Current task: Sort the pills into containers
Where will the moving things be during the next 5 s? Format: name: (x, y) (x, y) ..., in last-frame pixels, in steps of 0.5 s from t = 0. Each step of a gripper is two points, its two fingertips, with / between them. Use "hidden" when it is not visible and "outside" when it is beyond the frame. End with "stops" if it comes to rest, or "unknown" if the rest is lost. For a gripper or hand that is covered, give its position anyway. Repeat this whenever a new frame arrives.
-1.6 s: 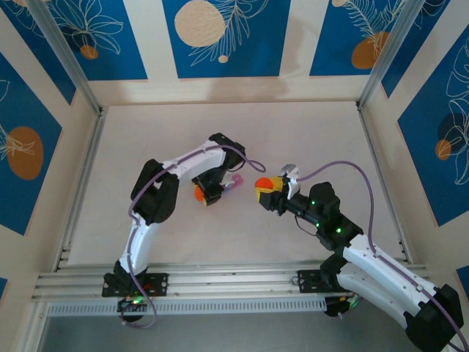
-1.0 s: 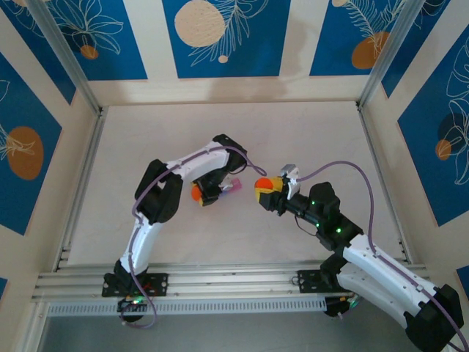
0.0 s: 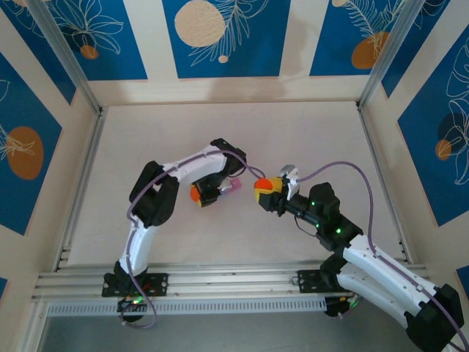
orange pill bottle: (203, 191) (202, 192) (202, 193) (199, 191) (193, 184) (188, 177) (188, 180) (192, 191) (196, 192) (198, 192) (200, 192)
orange bottle cap: (263, 186) (261, 187) (260, 188) (258, 189) stops
robot's left gripper: (195, 191)/(200, 203) (196, 192)/(202, 203) (196, 194)/(202, 205) (194, 193)/(201, 204) (198, 188)/(208, 198) (194, 179)/(206, 189) (188, 169)/(201, 177) (184, 192)/(194, 202) (186, 196)/(193, 207) (188, 194)/(194, 206) (191, 192)/(196, 204)
robot's right gripper: (257, 189)/(265, 182) (255, 191)/(263, 184) (253, 192)/(261, 184) (251, 193)/(259, 186) stops

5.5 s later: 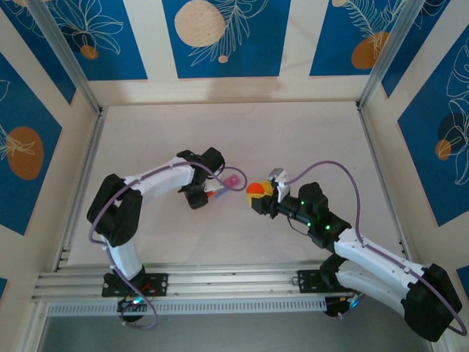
robot's left gripper: (191, 192)/(196, 203) (193, 190)/(197, 202) (193, 189)/(198, 201) (194, 186)/(197, 199) (193, 186)/(195, 198) (194, 182)/(195, 195) (195, 181)/(195, 194) (196, 184)/(197, 196) (197, 184)/(200, 197) stops

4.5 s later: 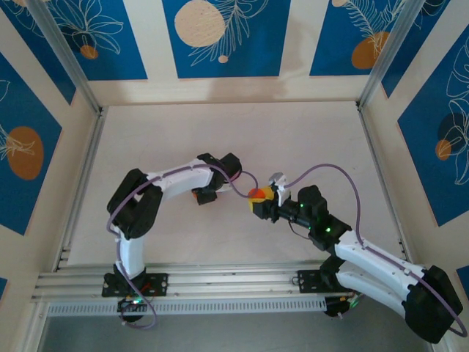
orange pill bottle: (205, 188) (206, 188) (207, 187) (211, 186) (216, 184) (220, 184) (222, 192) (225, 199) (226, 205) (229, 209) (231, 205)
orange bottle cap: (256, 196) (256, 195) (256, 195) (256, 188) (255, 179) (253, 173) (243, 180) (233, 188) (231, 196) (233, 200) (235, 194)
robot's left gripper: (198, 186)/(201, 198) (199, 186)/(203, 198) (198, 184)/(203, 196) (201, 178)/(209, 189) (214, 169)/(223, 181) (226, 177)/(233, 192) (231, 186)/(235, 201) (233, 192)/(236, 208) (236, 203)/(235, 220) (240, 205)/(238, 222) (241, 203)/(240, 218)
robot's right gripper: (250, 199)/(258, 192) (250, 199)/(258, 192) (250, 199)/(258, 191) (251, 189)/(259, 182) (256, 175)/(264, 165) (247, 182)/(251, 167) (232, 193)/(231, 177) (228, 198)/(225, 181) (233, 208)/(225, 192) (233, 212)/(224, 197) (235, 207)/(228, 193)

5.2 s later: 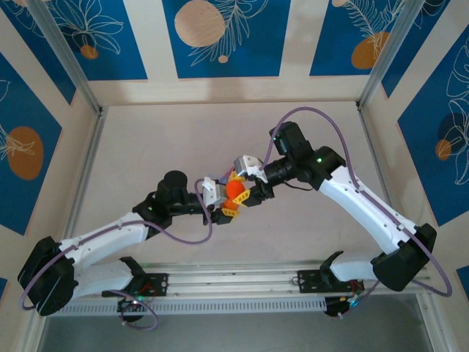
orange pill bottle: (232, 201) (224, 186) (221, 183) (222, 182) (224, 181) (229, 183) (231, 184) (233, 184) (233, 185) (232, 184) (232, 191)
orange bottle cap: (235, 190) (229, 176) (228, 172) (230, 170) (233, 170) (237, 173) (241, 174) (242, 175) (242, 176) (239, 175) (240, 183)
robot's left gripper: (238, 196)/(240, 211) (228, 183)/(234, 196) (222, 179)/(230, 192) (222, 177)/(229, 189) (224, 176)/(232, 189) (230, 177)/(236, 191) (233, 176)/(240, 191) (235, 176)/(241, 191) (234, 178)/(240, 193) (233, 177)/(239, 192) (235, 184)/(239, 200)
robot's right gripper: (233, 200)/(230, 186) (225, 183)/(228, 170) (224, 174)/(232, 167) (224, 169)/(234, 166) (229, 168)/(239, 166) (226, 168)/(242, 166) (228, 168)/(246, 166) (230, 165)/(249, 163) (236, 156)/(256, 155) (241, 143)/(257, 129) (244, 196)/(239, 168)

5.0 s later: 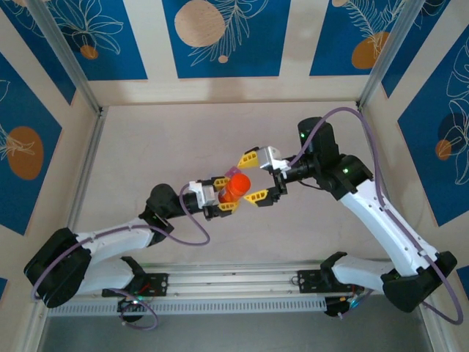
orange pill bottle: (232, 191) (234, 191) (234, 189) (234, 186) (230, 179) (228, 173) (231, 174) (233, 172) (235, 181) stops
orange bottle cap: (240, 183) (243, 183) (243, 180) (243, 176) (238, 168) (237, 163) (240, 166) (243, 163) (245, 172) (246, 174) (247, 176)
robot's left gripper: (235, 184)/(239, 200) (238, 185)/(241, 201) (240, 180)/(242, 195) (240, 177)/(243, 192) (233, 170)/(239, 184) (229, 168)/(237, 181) (230, 167)/(238, 180) (233, 165)/(240, 179) (238, 174)/(243, 189) (241, 180)/(243, 195) (242, 181)/(244, 196)
robot's right gripper: (244, 196)/(238, 168) (242, 192)/(235, 168) (241, 191)/(234, 167) (238, 185)/(234, 170) (227, 170)/(233, 159) (231, 159)/(245, 159) (232, 155)/(252, 161) (236, 149)/(259, 151) (246, 163)/(254, 141) (248, 189)/(242, 162) (246, 190)/(240, 166)

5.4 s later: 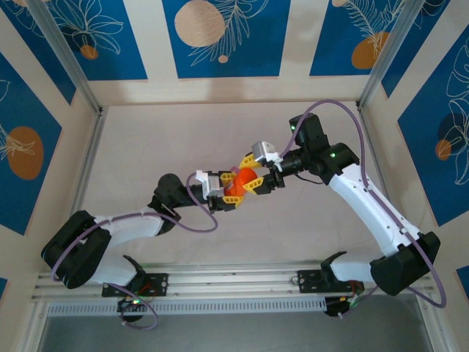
orange pill bottle: (237, 186) (232, 180) (231, 179) (234, 178) (235, 178) (233, 180) (234, 185) (233, 186) (230, 179) (230, 178) (233, 181)
orange bottle cap: (247, 177) (240, 169) (240, 170) (244, 171) (244, 170) (243, 172) (244, 177) (243, 177) (239, 170) (239, 170) (243, 173)
robot's left gripper: (242, 181)/(244, 196) (236, 175)/(241, 189) (231, 173)/(237, 186) (234, 175)/(240, 189) (234, 171)/(241, 185) (235, 173)/(241, 187) (238, 179)/(242, 194) (238, 179)/(242, 195) (231, 171)/(237, 185) (229, 173)/(236, 186) (233, 173)/(239, 187)
robot's right gripper: (243, 187)/(240, 171) (232, 175)/(237, 162) (233, 164)/(245, 162) (240, 159)/(256, 166) (246, 148)/(264, 153) (246, 169)/(254, 150) (242, 192)/(239, 167) (241, 187)/(239, 171) (231, 169)/(239, 159) (234, 164)/(247, 166) (236, 158)/(254, 168)

